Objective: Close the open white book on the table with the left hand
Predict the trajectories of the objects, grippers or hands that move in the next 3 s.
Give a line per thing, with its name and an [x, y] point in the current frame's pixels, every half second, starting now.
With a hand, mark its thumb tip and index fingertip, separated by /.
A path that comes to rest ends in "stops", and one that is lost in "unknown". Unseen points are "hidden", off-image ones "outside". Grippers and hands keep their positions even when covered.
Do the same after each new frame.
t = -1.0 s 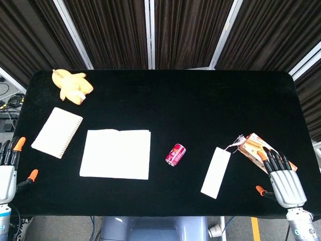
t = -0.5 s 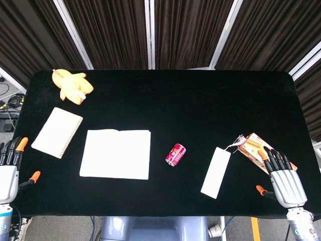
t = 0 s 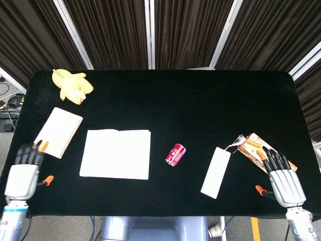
white book: [116, 154] [116, 154] [116, 154] [119, 152] [124, 146] [131, 148] [134, 151]
left robot hand: [52, 177]/[47, 142] [75, 179]/[80, 146] [87, 178]/[94, 147] [91, 174]/[99, 147] [97, 164]/[106, 143] [107, 162]/[117, 140] [98, 160]/[106, 136]

